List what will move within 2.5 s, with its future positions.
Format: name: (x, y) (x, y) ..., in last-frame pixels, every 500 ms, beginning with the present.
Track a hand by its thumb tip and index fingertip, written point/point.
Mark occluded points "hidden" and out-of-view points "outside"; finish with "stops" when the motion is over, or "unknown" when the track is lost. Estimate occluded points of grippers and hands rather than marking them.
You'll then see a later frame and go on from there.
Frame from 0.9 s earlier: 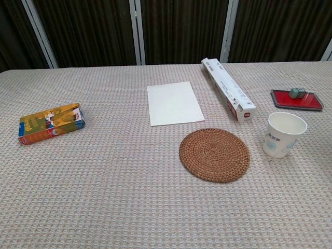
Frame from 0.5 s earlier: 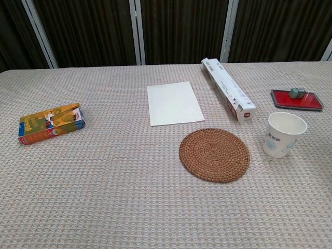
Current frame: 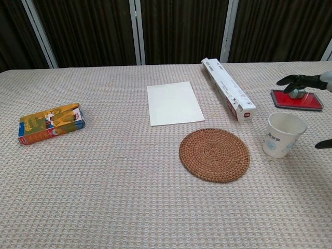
white paper cup: (284, 134) (284, 135) (280, 130) (241, 132) (217, 134) (216, 134)
robot hand: (315, 146)/(277, 84) (290, 142)/(265, 105) (283, 135)/(263, 107) (244, 137)/(223, 109) (224, 140)/(197, 100) (229, 142)/(192, 83)

